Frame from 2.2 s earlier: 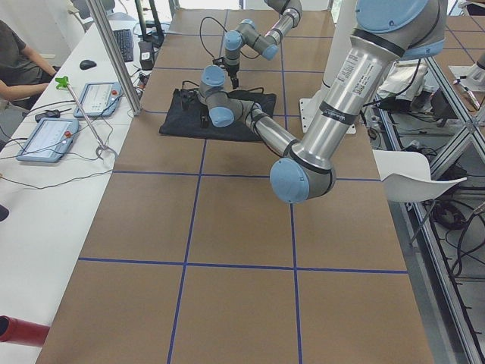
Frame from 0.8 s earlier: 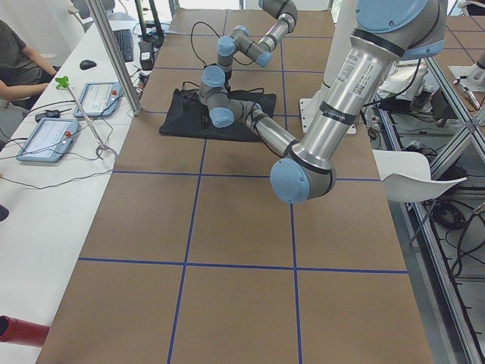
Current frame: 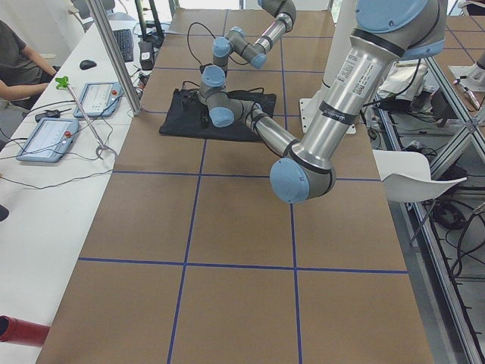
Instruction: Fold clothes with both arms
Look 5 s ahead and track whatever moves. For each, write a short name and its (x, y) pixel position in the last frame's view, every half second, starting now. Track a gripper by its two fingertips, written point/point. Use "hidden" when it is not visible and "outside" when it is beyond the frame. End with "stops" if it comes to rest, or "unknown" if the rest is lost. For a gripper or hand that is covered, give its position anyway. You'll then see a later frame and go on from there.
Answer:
robot's left gripper: (202, 125)/(201, 108) (202, 124)/(201, 107) (202, 123)/(200, 106) (202, 121)/(200, 104) (202, 115)/(201, 97) (201, 111)/(200, 93) stops
robot's right gripper: (222, 94)/(218, 82) (222, 93)/(218, 81) (221, 90)/(217, 77) (220, 82)/(216, 71) (216, 84)/(213, 72) (209, 88)/(205, 77) (204, 89)/(200, 78) (203, 90)/(199, 79) (201, 87)/(197, 76) (199, 86)/(195, 75) (197, 87)/(193, 76)

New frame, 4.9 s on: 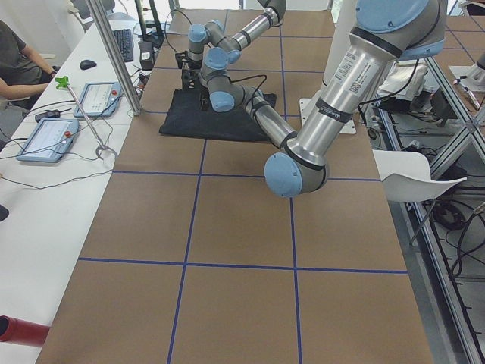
robot's left gripper: (201, 108)/(201, 90) (201, 108)/(201, 89) (201, 107)/(201, 89) (201, 108)/(201, 90) (214, 110)/(213, 92) (240, 122)/(238, 103) (264, 129)/(260, 112) (270, 137)/(265, 121) (273, 140)/(268, 124) (276, 141)/(271, 126) (277, 140)/(273, 128)
robot's right gripper: (197, 87)/(193, 76) (196, 88)/(192, 77) (196, 89)/(192, 78) (194, 85)/(191, 75) (204, 79)/(203, 70) (225, 74)/(226, 67) (239, 71)/(240, 66) (245, 73)/(247, 69) stops

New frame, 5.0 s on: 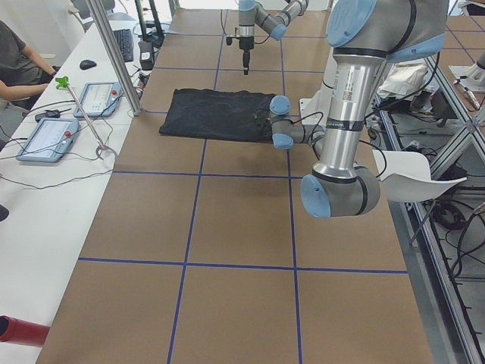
robot's left gripper: (277, 140)/(273, 128) (276, 139)/(273, 130) (273, 133)/(273, 132) (273, 129)/(273, 128) stops
robot's right gripper: (247, 74)/(248, 70) (247, 74)/(248, 70) (247, 75)/(247, 70) (248, 76)/(249, 72) (251, 78)/(252, 74) (263, 91)/(264, 85) (269, 96)/(271, 89) (270, 99)/(272, 91) (270, 100)/(272, 91) stops

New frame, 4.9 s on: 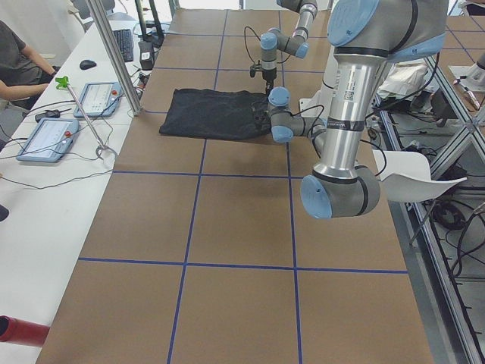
black garment: (218, 115) (218, 115) (218, 115) (221, 114) (226, 113) (231, 112) (237, 111) (240, 111) (236, 110) (232, 110) (228, 109)
robot's left gripper: (273, 129)/(272, 128) (272, 129)/(272, 128) (272, 129)/(272, 128) (271, 126)/(271, 125) (277, 120)/(277, 120) (284, 120)/(284, 119) (296, 115)/(296, 114) (302, 108)/(301, 108) (287, 100)/(287, 100) (259, 95)/(259, 95) (234, 104)/(234, 104)
robot's right gripper: (271, 100)/(272, 94) (271, 98)/(272, 97) (271, 97)/(271, 97) (271, 96)/(271, 96) (281, 90)/(281, 90) (287, 80)/(287, 80) (291, 76)/(291, 75) (288, 75)/(288, 75) (271, 68)/(271, 68) (257, 68)/(257, 68) (239, 69)/(239, 69)

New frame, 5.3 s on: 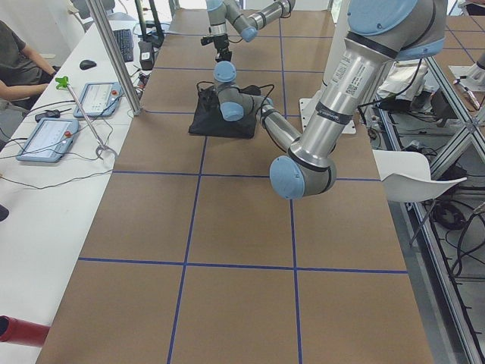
robot's left gripper: (221, 111)/(221, 110) (210, 113)/(210, 113) (204, 115)/(203, 115) (199, 118)/(199, 118) (197, 113)/(197, 112) (196, 113)/(193, 106) (192, 116)/(183, 101) (191, 120)/(183, 105) (192, 124)/(183, 109) stops
robot's right gripper: (227, 72)/(227, 72) (216, 73)/(216, 73) (213, 76)/(213, 75) (212, 76)/(212, 76) (211, 76)/(211, 76) (209, 77)/(212, 74) (203, 75)/(212, 70) (206, 85)/(212, 79) (211, 90)/(210, 83) (217, 93)/(215, 88) (219, 95)/(217, 91)

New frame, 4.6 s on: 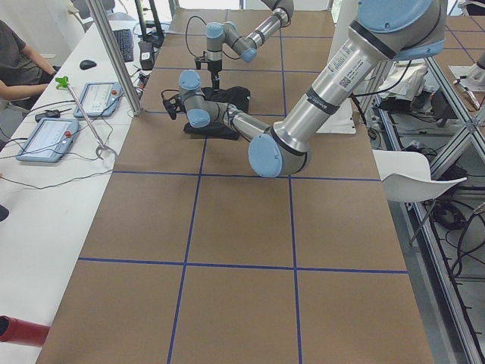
robot's left gripper: (192, 124)/(183, 109) (192, 125)/(183, 110) (193, 127)/(184, 112) (192, 127)/(184, 112) (193, 127)/(184, 112) (192, 127)/(184, 112) (192, 126)/(184, 111) (192, 126)/(184, 111) (193, 126)/(184, 111) (191, 126)/(182, 110) (182, 128)/(176, 111)
robot's right gripper: (218, 94)/(216, 89) (219, 96)/(218, 91) (220, 97)/(219, 93) (221, 98)/(220, 94) (220, 97)/(220, 97) (216, 93)/(216, 93) (212, 89)/(212, 88) (211, 88)/(211, 88) (208, 85)/(208, 85) (204, 82)/(204, 76) (197, 66)/(198, 58)

